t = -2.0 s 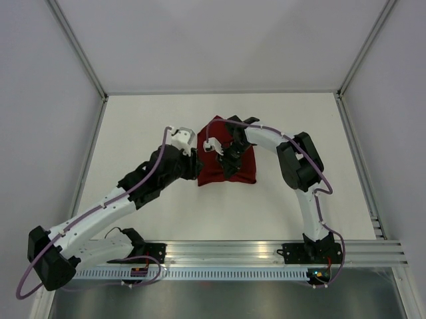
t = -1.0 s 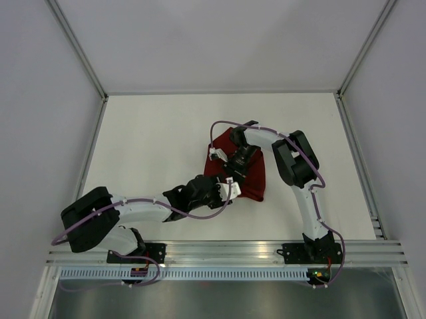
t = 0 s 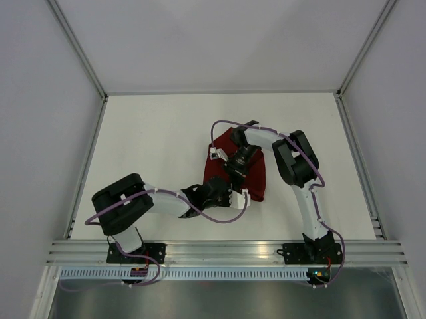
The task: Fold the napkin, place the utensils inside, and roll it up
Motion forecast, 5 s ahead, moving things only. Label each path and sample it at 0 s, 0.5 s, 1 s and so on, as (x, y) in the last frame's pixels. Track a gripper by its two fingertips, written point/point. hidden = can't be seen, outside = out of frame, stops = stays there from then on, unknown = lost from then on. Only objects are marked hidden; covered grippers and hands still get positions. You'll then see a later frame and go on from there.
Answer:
robot's left gripper: (230, 190)/(230, 192) (232, 192)/(232, 192) (233, 191)/(233, 191) (237, 192)/(237, 192) (237, 192)/(237, 192) (238, 192)/(238, 192) (238, 192)/(238, 192) (236, 190)/(237, 191) (234, 166)/(235, 168) (219, 156)/(222, 159) (234, 177)/(237, 182)
robot's right gripper: (233, 192)/(233, 191) (235, 194)/(236, 190) (241, 187)/(243, 180) (257, 169)/(262, 161) (258, 181)/(262, 168) (244, 194)/(245, 179) (241, 192)/(241, 184) (242, 192)/(242, 188) (243, 190)/(243, 186) (240, 185)/(240, 183) (241, 184)/(241, 183)

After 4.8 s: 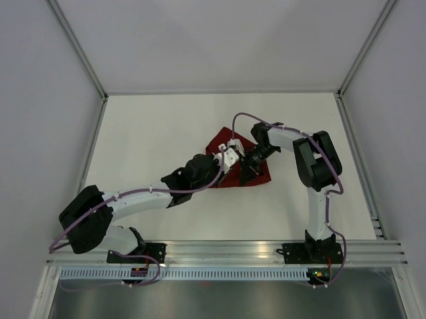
dark red cloth napkin: (236, 162) (236, 163) (239, 165) (239, 165) (239, 166) (240, 167) (240, 169) (239, 170) (239, 171) (237, 169) (236, 169)
robot's left gripper: (227, 166)/(230, 170) (236, 184)/(238, 191) (239, 184)/(240, 190) (240, 186)/(240, 189) (240, 188)/(240, 191) (240, 187)/(240, 189) (241, 189)/(242, 190) (240, 192)/(241, 193) (237, 183)/(238, 185) (224, 165)/(226, 167) (227, 177)/(230, 181)
robot's right gripper: (240, 184)/(241, 183) (242, 186)/(242, 184) (244, 188)/(244, 187) (244, 189)/(245, 187) (250, 174)/(254, 168) (267, 164)/(273, 155) (251, 197)/(254, 180) (247, 194)/(248, 187) (247, 191)/(247, 187) (244, 191)/(243, 188) (243, 189)/(243, 187)

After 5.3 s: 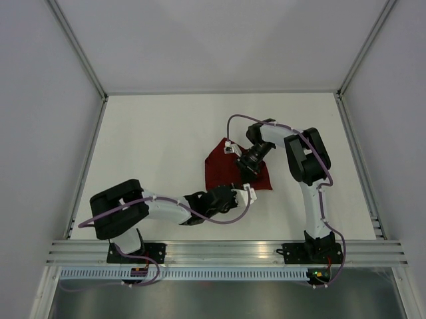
dark red cloth napkin: (236, 168) (236, 168) (236, 168) (237, 167) (239, 166) (240, 168) (239, 172) (235, 179) (233, 181) stops
robot's left gripper: (234, 188)/(236, 194) (237, 185)/(239, 194) (239, 186)/(240, 189) (240, 187)/(240, 187) (242, 184)/(242, 184) (243, 183)/(243, 183) (242, 188)/(242, 188) (237, 193)/(237, 193) (236, 195)/(236, 195) (232, 190)/(233, 191) (219, 158)/(223, 160)
robot's right gripper: (242, 189)/(243, 187) (242, 188)/(243, 187) (242, 188)/(243, 187) (243, 188)/(245, 184) (248, 172)/(253, 166) (259, 167)/(265, 154) (250, 194)/(252, 177) (246, 198)/(246, 184) (245, 201)/(244, 189) (243, 198)/(242, 192) (243, 196)/(242, 192)

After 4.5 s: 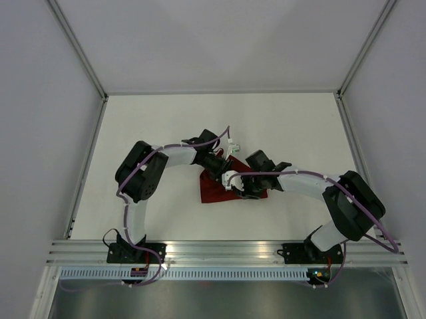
robot's left gripper: (231, 188)/(233, 189) (218, 157)/(221, 159) (217, 169)/(222, 174) (233, 193)/(236, 200) (237, 192)/(239, 198) (238, 192)/(239, 195) (237, 191)/(238, 193) (240, 188)/(241, 189) (242, 188)/(243, 189) (242, 189)/(243, 190) (236, 179)/(238, 181)
robot's right gripper: (243, 198)/(242, 192) (243, 196)/(242, 192) (242, 196)/(242, 194) (243, 198)/(243, 197) (243, 198)/(243, 197) (243, 197)/(244, 196) (248, 186)/(249, 180) (255, 181)/(259, 168) (248, 198)/(249, 180) (246, 195)/(246, 184) (246, 193)/(246, 187)

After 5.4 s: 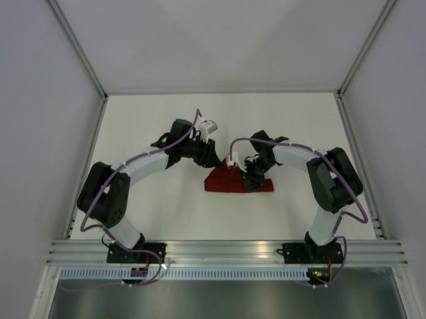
robot's left gripper: (218, 162)/(222, 164) (223, 174)/(228, 181) (238, 182)/(243, 193) (239, 188)/(240, 191) (241, 188)/(241, 188) (242, 185)/(242, 185) (244, 183)/(244, 183) (243, 188)/(244, 188) (242, 188)/(243, 190) (229, 179)/(232, 182) (216, 167)/(221, 172)
robot's right gripper: (246, 191)/(246, 186) (244, 191)/(244, 188) (243, 194)/(244, 192) (243, 194)/(244, 192) (245, 192)/(247, 185) (255, 165)/(262, 154) (255, 186)/(261, 169) (248, 194)/(250, 177) (249, 192)/(249, 187) (248, 192)/(248, 188) (248, 188)/(248, 185)

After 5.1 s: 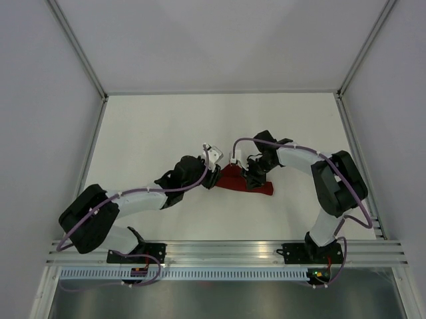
dark red cloth napkin: (238, 182) (238, 179) (238, 179) (239, 179) (242, 180) (244, 181) (245, 184) (244, 191) (242, 191) (241, 191) (239, 188)
robot's left gripper: (218, 169)/(223, 174) (233, 178)/(238, 188) (237, 179)/(240, 190) (238, 180)/(240, 186) (240, 182)/(242, 187) (243, 183)/(244, 187) (245, 187)/(245, 189) (242, 194)/(243, 195) (240, 191)/(242, 194) (231, 180)/(234, 184) (213, 160)/(220, 167)
robot's right gripper: (248, 188)/(248, 185) (247, 188)/(248, 185) (248, 187)/(248, 185) (248, 189)/(248, 184) (250, 186)/(254, 176) (258, 173)/(265, 160) (256, 195)/(259, 177) (252, 197)/(254, 184) (253, 195)/(253, 190) (251, 194)/(251, 190) (249, 190)/(249, 187)

